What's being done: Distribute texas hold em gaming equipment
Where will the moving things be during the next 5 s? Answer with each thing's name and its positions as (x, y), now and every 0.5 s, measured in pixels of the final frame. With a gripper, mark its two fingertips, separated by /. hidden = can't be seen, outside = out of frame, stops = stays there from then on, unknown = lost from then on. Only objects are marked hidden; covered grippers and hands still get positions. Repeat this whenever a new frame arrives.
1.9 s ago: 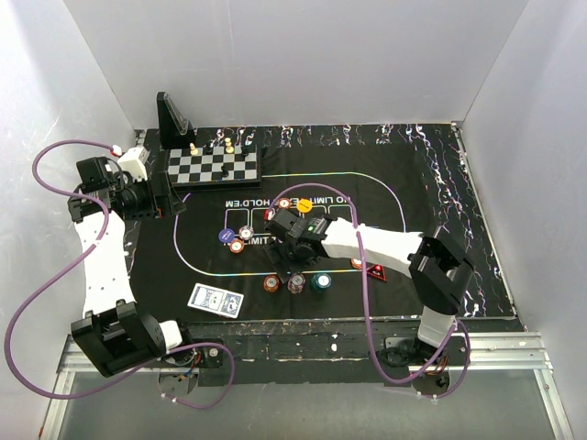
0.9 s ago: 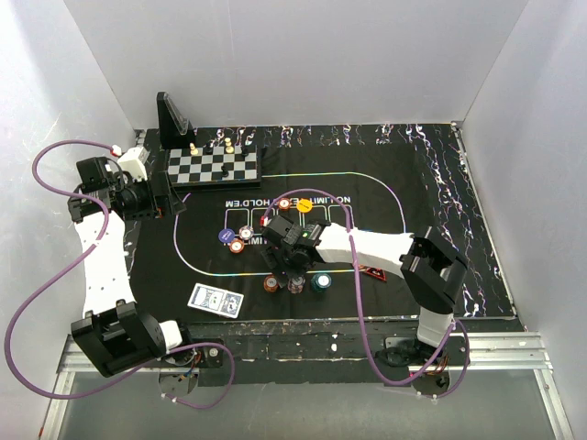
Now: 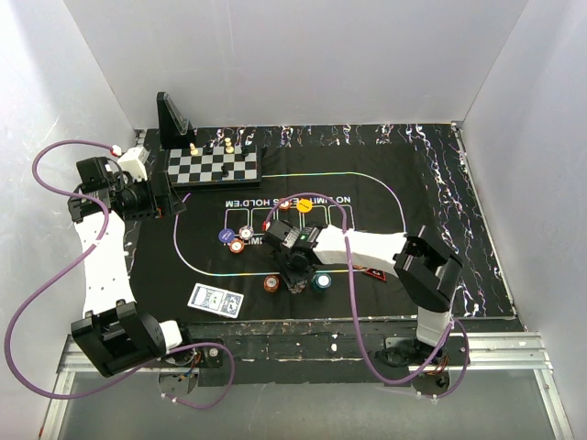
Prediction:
pink and white chip stack: (296, 282) (301, 256) (316, 224) (327, 200) (325, 197) (324, 197) hidden (324, 197) stops
robot's right gripper: (292, 284)/(302, 277) (295, 257)/(306, 252) (315, 207)/(327, 205) (323, 200)/(334, 200) (319, 199)/(330, 199) (313, 199)/(331, 198) (299, 200)/(323, 195) (285, 272)/(307, 258) (284, 286)/(305, 272) (283, 294)/(303, 278) (289, 291)/(305, 278)

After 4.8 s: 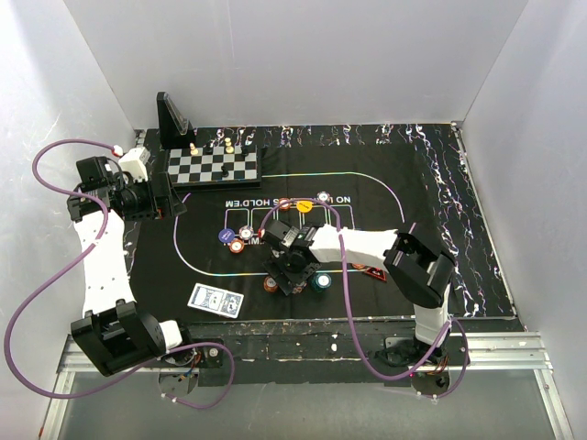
pink and white chip stack: (297, 283) (297, 283) (297, 283) (297, 283) (299, 269) (348, 228) (369, 236) (373, 246) (373, 246) hidden hidden
robot's right gripper: (287, 293)/(305, 278) (291, 288)/(303, 279) (289, 288)/(302, 277) (291, 289)/(300, 281) (291, 279)/(301, 272) (345, 224)/(357, 223) (368, 242)/(380, 243) (368, 246)/(380, 248) (363, 241)/(386, 244) (321, 257)/(347, 252) (311, 279)/(337, 271)

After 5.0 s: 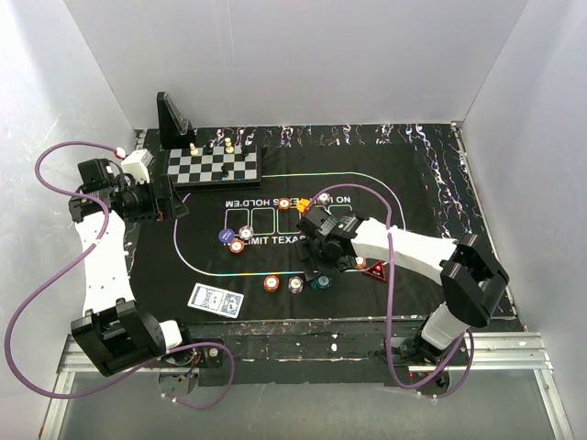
teal chip stack: (322, 280) (322, 280) (322, 280) (319, 274) (306, 262) (269, 245) (259, 245) stops
robot's right gripper: (311, 279)/(337, 271) (310, 283)/(331, 276) (312, 283)/(327, 279) (315, 282)/(327, 279) (296, 258)/(308, 254) (261, 251)/(272, 246) (249, 247)/(260, 243) (245, 251)/(262, 243) (247, 240)/(267, 231) (294, 266)/(318, 255) (303, 283)/(326, 272)

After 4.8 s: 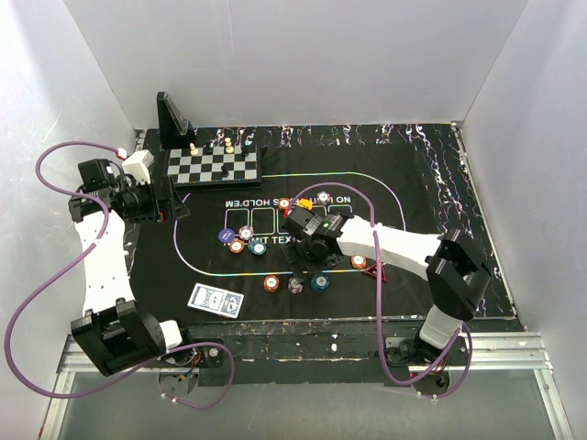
teal chip stack: (320, 281) (320, 281) (320, 281) (320, 281) (320, 281) (320, 281) (321, 274) (329, 231) (334, 216) (327, 213) (326, 216)
robot's right gripper: (302, 281)/(326, 268) (304, 284)/(326, 274) (306, 285)/(324, 277) (313, 287)/(327, 281) (314, 284)/(327, 279) (314, 284)/(326, 279) (315, 281)/(327, 277) (324, 223)/(336, 221) (328, 218)/(340, 216) (319, 214)/(335, 212) (318, 218)/(342, 215)

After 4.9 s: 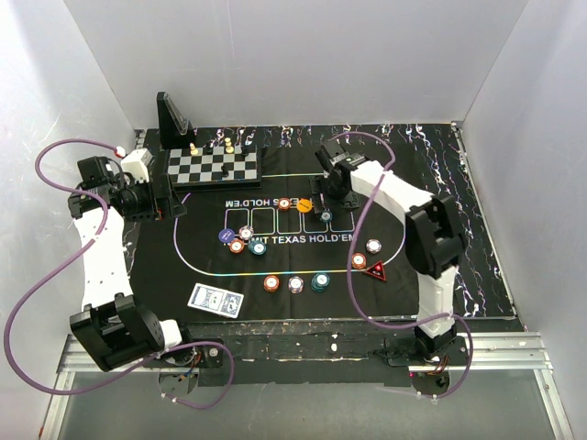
teal chip stack: (320, 282) (320, 282) (320, 282) (320, 282) (325, 277) (361, 289) stops
robot's left gripper: (156, 213)/(185, 209) (156, 212)/(185, 209) (156, 212)/(185, 209) (156, 212)/(185, 209) (156, 211)/(185, 209) (156, 211)/(185, 209) (159, 211)/(187, 211) (182, 229)/(199, 247) (212, 274)/(211, 306) (214, 278)/(206, 311) (213, 280)/(203, 311)
robot's right gripper: (320, 216)/(342, 213) (304, 272)/(329, 263) (306, 282)/(328, 275) (311, 282)/(322, 279) (314, 276)/(325, 273) (353, 286)/(365, 285) (355, 287)/(369, 287) (342, 266)/(368, 266) (335, 260)/(361, 260) (332, 257)/(358, 255) (331, 254)/(357, 251)

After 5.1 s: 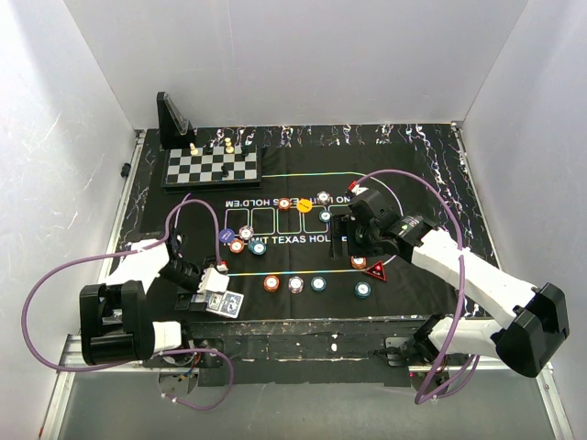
deck of playing cards: (216, 301) (219, 300) (225, 261) (236, 231) (250, 220) (252, 216) (253, 216) (250, 220) stops
robot's left gripper: (213, 281)/(204, 311) (214, 284)/(207, 308) (214, 263)/(211, 285) (222, 215)/(225, 237) (235, 216)/(240, 235) (239, 210)/(246, 230) (239, 204)/(248, 234) (242, 211)/(248, 245) (246, 210)/(249, 242) (246, 219)/(246, 245) (245, 223)/(245, 246)
robot's right gripper: (331, 254)/(357, 251) (332, 254)/(356, 251) (326, 255)/(350, 253) (289, 231)/(307, 235) (257, 212)/(272, 220) (249, 213)/(258, 220) (252, 216)/(254, 218) (251, 223)/(252, 225) (247, 225)/(248, 227) (247, 227)/(248, 229) (245, 227)/(250, 234)

